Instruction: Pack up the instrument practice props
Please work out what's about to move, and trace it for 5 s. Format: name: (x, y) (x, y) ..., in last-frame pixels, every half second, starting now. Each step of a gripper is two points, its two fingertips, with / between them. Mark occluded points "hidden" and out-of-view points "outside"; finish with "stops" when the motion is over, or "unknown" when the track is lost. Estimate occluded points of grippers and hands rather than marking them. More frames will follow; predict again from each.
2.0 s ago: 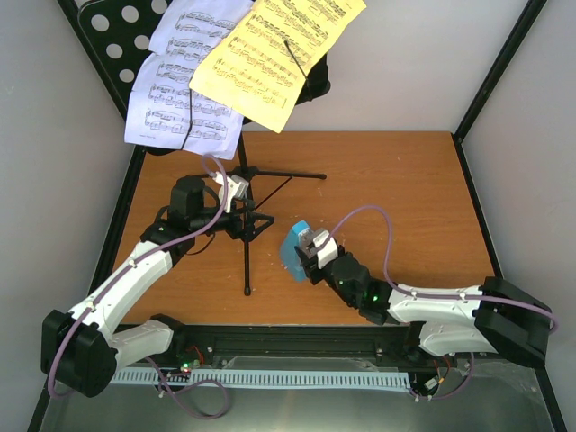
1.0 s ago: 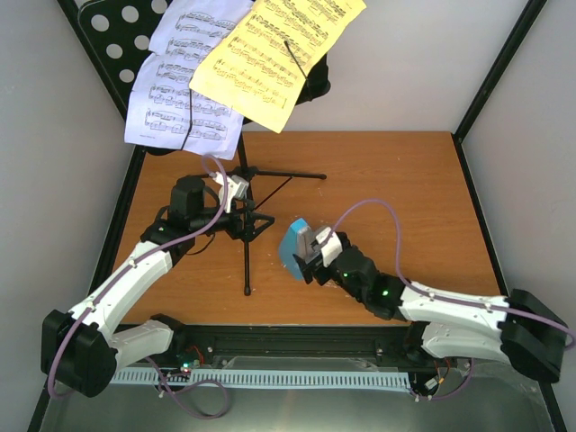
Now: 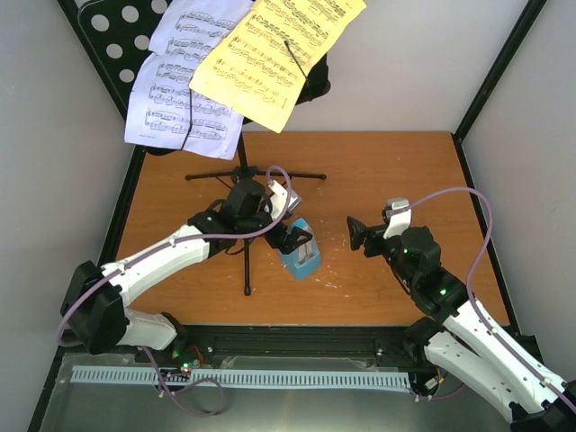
blue metronome: (300, 249) (300, 249) (300, 249) (299, 248) (310, 252) (320, 257) (322, 258) (320, 256) (317, 254) (314, 251) (312, 249)
robot's left gripper: (292, 215)/(311, 238) (295, 220)/(308, 234) (297, 220)/(307, 231) (288, 220)/(305, 227) (296, 243)/(327, 254) (300, 240)/(326, 256) (314, 228)/(328, 257) (323, 232)/(331, 261) (324, 239)/(330, 259) (302, 231)/(315, 241) (296, 227)/(309, 233)
robot's right gripper: (349, 217)/(383, 212) (356, 225)/(390, 221) (362, 228)/(396, 225) (357, 233)/(390, 230) (352, 240)/(383, 237) (353, 240)/(384, 238) (349, 243)/(377, 239) (347, 245)/(374, 242) (346, 246)/(373, 243) (334, 251)/(359, 246) (315, 271)/(341, 262)

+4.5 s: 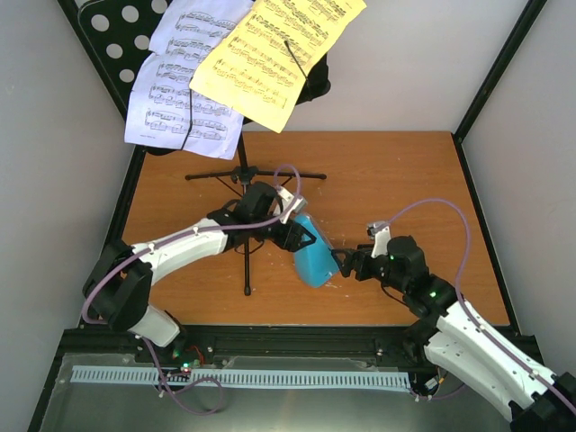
blue metronome: (314, 251) (312, 249) (311, 247) (310, 247) (309, 246) (309, 246) (311, 251) (313, 261) (315, 269) stops
robot's left gripper: (300, 231)/(314, 240) (296, 227)/(309, 233) (296, 226)/(309, 233) (296, 226)/(309, 233) (296, 224)/(309, 232) (297, 223)/(309, 231) (310, 236)/(319, 251) (313, 245)/(320, 267) (302, 226)/(314, 258) (262, 186)/(286, 212) (257, 185)/(283, 208)
robot's right gripper: (333, 251)/(358, 247) (314, 273)/(340, 263) (303, 278)/(331, 266) (304, 276)/(331, 265) (310, 274)/(324, 268) (309, 273)/(329, 266) (329, 239)/(361, 232) (326, 246)/(350, 235) (318, 245)/(338, 228) (300, 252)/(312, 230) (305, 263)/(316, 243)

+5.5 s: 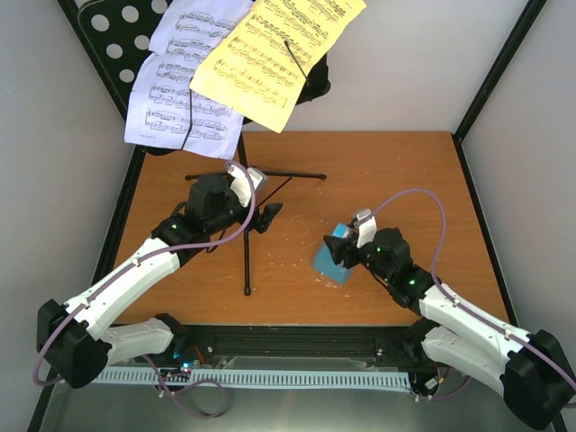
blue metronome: (336, 255) (338, 249) (319, 263) (339, 244) (365, 222) (385, 204) stops
black music stand: (218, 106) (218, 106) (218, 106) (218, 106) (218, 106) (218, 106) (218, 106) (218, 106) (217, 110) (216, 114) (226, 117)
yellow sheet music: (275, 52) (275, 52) (275, 52) (275, 52) (275, 52) (275, 52) (275, 52) (275, 52) (275, 56) (276, 59) (290, 66)
robot's left gripper: (253, 184)/(281, 205) (252, 183)/(280, 204) (252, 184)/(280, 204) (251, 183)/(280, 204) (251, 184)/(280, 203) (251, 185)/(280, 204) (246, 217)/(275, 220) (229, 217)/(257, 213) (238, 202)/(254, 202) (240, 207)/(244, 207) (256, 216)/(260, 217)
robot's right gripper: (325, 236)/(348, 227) (320, 234)/(349, 225) (309, 262)/(333, 249) (308, 253)/(332, 242) (345, 219)/(369, 219) (373, 190)/(404, 197) (391, 174)/(425, 186) (392, 193)/(421, 206) (384, 208)/(412, 219) (381, 212)/(407, 222) (377, 215)/(404, 224)

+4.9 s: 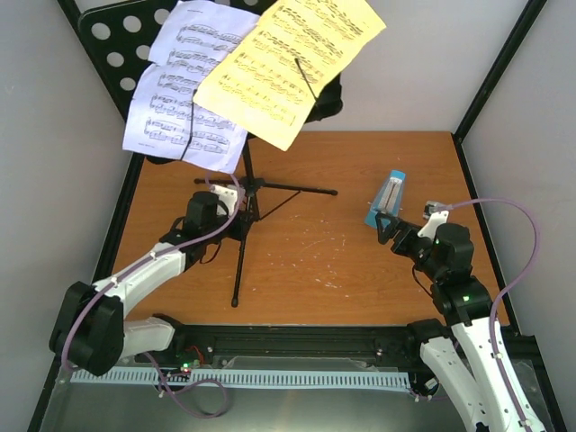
black music stand: (223, 117) (247, 118) (261, 118) (260, 118) (258, 120) (270, 121) (300, 118) stops
yellow sheet music: (287, 65) (311, 73) (325, 78) (323, 80) (319, 85) (325, 91) (340, 95) stops
white sheet music: (196, 86) (214, 88) (223, 87) (219, 85) (214, 84) (224, 80) (254, 69) (264, 69) stops
robot's left gripper: (252, 216)/(256, 217) (261, 214)/(280, 226) (234, 198)/(261, 206) (213, 191)/(244, 206) (211, 190)/(243, 204) (209, 190)/(241, 204) (209, 191)/(241, 205) (213, 193)/(243, 206) (238, 182)/(258, 198) (254, 157)/(266, 177) (306, 129)/(316, 149)
robot's right gripper: (378, 214)/(405, 224) (356, 223)/(382, 221) (319, 212)/(337, 197) (297, 208)/(306, 194) (297, 206)/(299, 201) (303, 219)/(305, 215) (320, 217)/(324, 214) (323, 218)/(345, 204) (370, 204)/(404, 200) (426, 183)/(446, 170) (392, 149)/(405, 132)

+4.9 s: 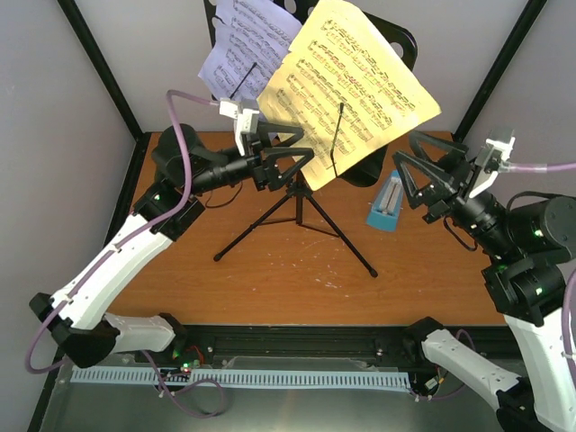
yellow sheet music: (344, 94) (344, 94) (340, 94) (340, 94) (350, 91) (404, 97) (432, 159) (399, 197) (390, 226) (407, 239) (416, 247)
robot's left gripper: (303, 132)/(312, 152) (315, 131)/(323, 147) (320, 132)/(327, 146) (339, 132)/(345, 144) (344, 139)/(345, 140) (343, 137)/(344, 137) (341, 134)/(345, 141) (313, 152)/(327, 175) (291, 182)/(311, 205) (256, 191)/(281, 208) (255, 218)/(278, 228)
robot's right gripper: (395, 151)/(409, 133) (415, 146)/(433, 131) (399, 123)/(406, 116) (388, 114)/(396, 105) (392, 104)/(393, 103) (488, 110)/(490, 110) (497, 134)/(498, 134) (425, 197)/(425, 197) (432, 225)/(433, 226) (452, 247)/(452, 247) (452, 252)/(453, 253)

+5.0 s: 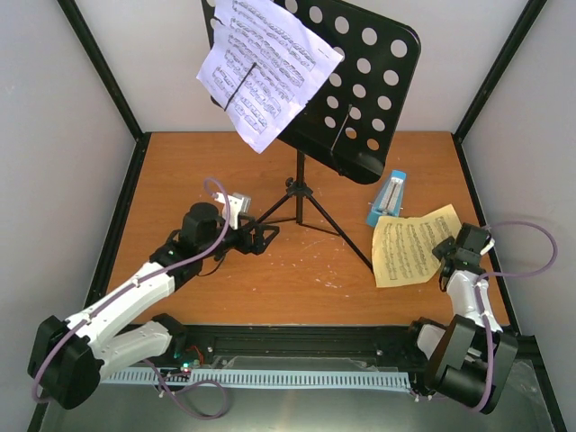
blue metronome: (386, 202) (386, 202) (386, 202) (386, 202) (388, 200) (398, 193) stops
black music stand: (306, 114) (306, 114) (306, 114) (298, 110) (277, 100) (288, 92) stops
yellow sheet music: (416, 247) (420, 256) (422, 259) (429, 258) stops
white sheet music: (265, 69) (265, 69) (265, 69) (257, 69) (237, 70) (254, 67) stops
robot's left gripper: (254, 220)/(278, 229) (253, 218)/(278, 226) (271, 204)/(286, 212) (274, 209)/(278, 212) (262, 209)/(266, 212) (279, 206)/(283, 207) (248, 192)/(274, 197) (226, 179)/(253, 187) (190, 164)/(226, 179) (185, 171)/(222, 186) (178, 170)/(217, 185)
robot's right gripper: (453, 252)/(453, 252) (454, 235)/(474, 256) (453, 226)/(478, 253) (448, 226)/(473, 252) (442, 224)/(468, 249) (419, 212)/(443, 228) (384, 211)/(405, 216) (303, 227)/(321, 215) (278, 153)/(299, 141) (275, 118)/(302, 115) (274, 110)/(298, 110)

